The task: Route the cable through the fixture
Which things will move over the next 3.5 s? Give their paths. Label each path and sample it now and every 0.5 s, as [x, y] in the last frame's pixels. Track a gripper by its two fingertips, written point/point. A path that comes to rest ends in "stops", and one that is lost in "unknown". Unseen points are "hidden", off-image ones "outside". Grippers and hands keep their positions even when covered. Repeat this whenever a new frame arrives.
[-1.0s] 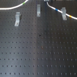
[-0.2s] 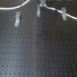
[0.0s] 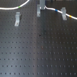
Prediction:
white cable with colored bands: [42, 2] [40, 2] [39, 2] [39, 3] [39, 3] [39, 4] [38, 5] [38, 7]
robot gripper: outside outside outside [37, 1]/[39, 1] [37, 1]/[40, 1] [37, 2]/[39, 2] [36, 4]/[39, 5] [36, 7]/[38, 7]

